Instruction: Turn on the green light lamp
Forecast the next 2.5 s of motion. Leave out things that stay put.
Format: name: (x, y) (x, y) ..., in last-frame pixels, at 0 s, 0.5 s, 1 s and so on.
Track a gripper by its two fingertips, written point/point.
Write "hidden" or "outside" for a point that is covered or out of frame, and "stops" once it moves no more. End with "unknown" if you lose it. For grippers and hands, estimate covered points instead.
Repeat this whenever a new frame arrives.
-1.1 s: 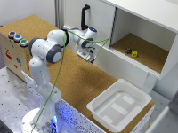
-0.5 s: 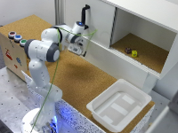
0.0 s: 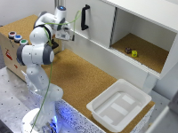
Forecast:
gripper: (63, 37)/(53, 36) (45, 32)/(34, 32) (35, 30)/(25, 32) (28, 30)/(22, 32) (25, 31)/(24, 32) (25, 33)/(25, 33)

